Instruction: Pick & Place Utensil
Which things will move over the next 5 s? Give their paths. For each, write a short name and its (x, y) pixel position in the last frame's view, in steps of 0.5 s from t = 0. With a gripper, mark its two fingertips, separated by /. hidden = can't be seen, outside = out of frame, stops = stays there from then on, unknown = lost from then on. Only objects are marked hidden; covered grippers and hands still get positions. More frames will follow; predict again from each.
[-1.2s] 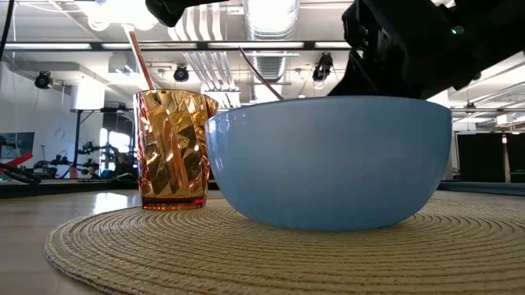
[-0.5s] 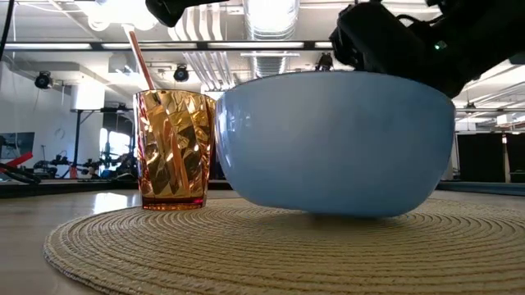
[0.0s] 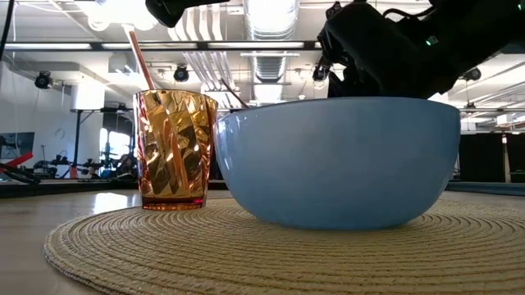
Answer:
light blue bowl: (337, 161) (340, 161) (348, 162) stops
pinkish-brown utensil: (284, 143) (287, 149) (291, 159) stops
robot's left gripper: outside outside outside outside outside outside outside outside (63, 32)/(63, 32) (58, 29)/(58, 29) (96, 42)/(96, 42)
robot's right gripper: (291, 156)/(291, 156) (299, 160)/(300, 160) (296, 157)/(301, 160) (293, 140)/(300, 144) (292, 71)/(295, 76) outside outside outside outside outside (429, 10)/(429, 10)

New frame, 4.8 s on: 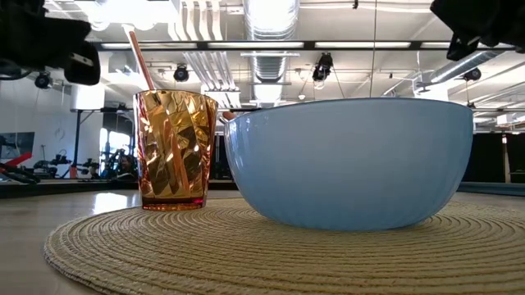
robot's left gripper: (81, 32)/(81, 32) (114, 59)/(114, 59) (112, 71)/(112, 71) (122, 77)/(122, 77) stops
robot's right gripper: (434, 5)/(434, 5) (416, 22)/(416, 22) (406, 72)/(406, 72) (405, 89)/(405, 89) (404, 87)/(404, 87) (405, 78)/(405, 78) stops

